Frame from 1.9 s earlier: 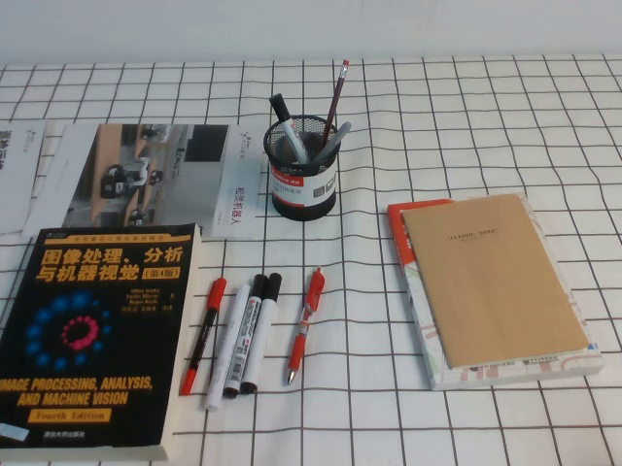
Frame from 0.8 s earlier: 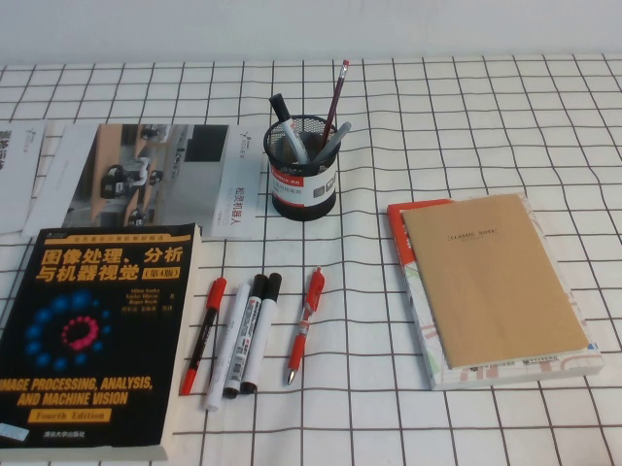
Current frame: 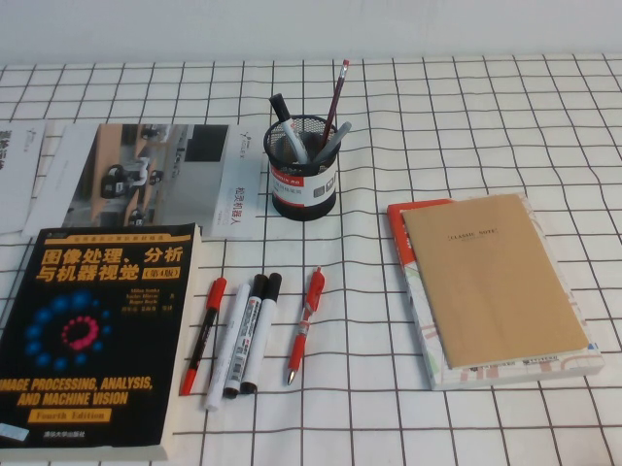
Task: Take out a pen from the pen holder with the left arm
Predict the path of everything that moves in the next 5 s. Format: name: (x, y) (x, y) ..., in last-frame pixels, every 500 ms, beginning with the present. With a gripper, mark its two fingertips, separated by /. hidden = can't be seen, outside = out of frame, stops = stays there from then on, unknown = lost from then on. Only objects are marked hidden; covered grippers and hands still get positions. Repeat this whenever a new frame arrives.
gripper: outside outside (117, 175)/(150, 192) (189, 122)/(241, 127) (237, 101)/(288, 97) (245, 97)/(294, 92) (255, 89)/(292, 86) (265, 80)/(290, 79) (272, 74)/(291, 75) (264, 82)/(300, 82) (259, 83)/(307, 82)

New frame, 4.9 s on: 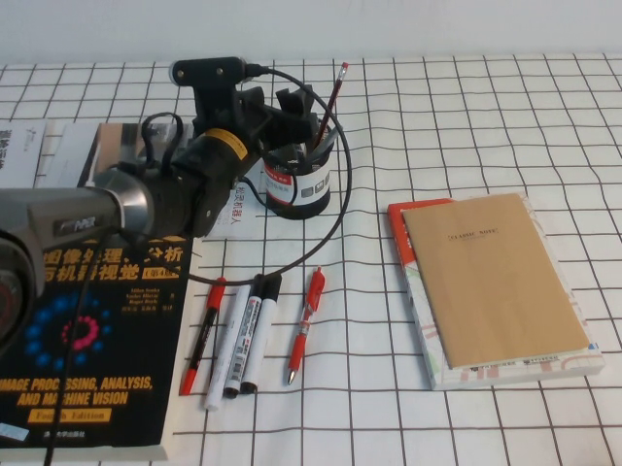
white marker with black cap: (294, 138) (291, 118) (288, 98) (244, 63) (174, 125) (191, 310) (257, 302) (275, 310) (275, 318) (290, 326) (288, 326)
gripper: (258, 89)/(307, 87) (267, 59)/(305, 58) (276, 30)/(303, 29) (282, 12)/(301, 12) outside (208, 243)/(224, 249) (257, 244)/(274, 246) (273, 256)/(292, 257) (274, 266)/(294, 267) (262, 268)/(303, 266) (213, 222)/(263, 226)

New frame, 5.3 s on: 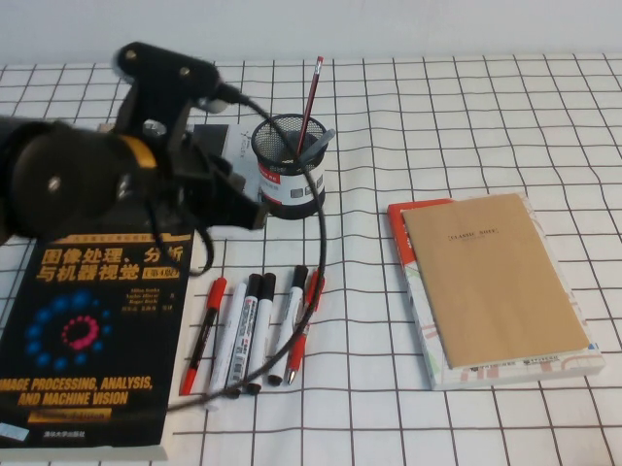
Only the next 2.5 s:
gripper: (183, 194)/(238, 202) (73, 316)/(126, 313) (44, 361)/(85, 352) (14, 370)/(39, 363) outside outside

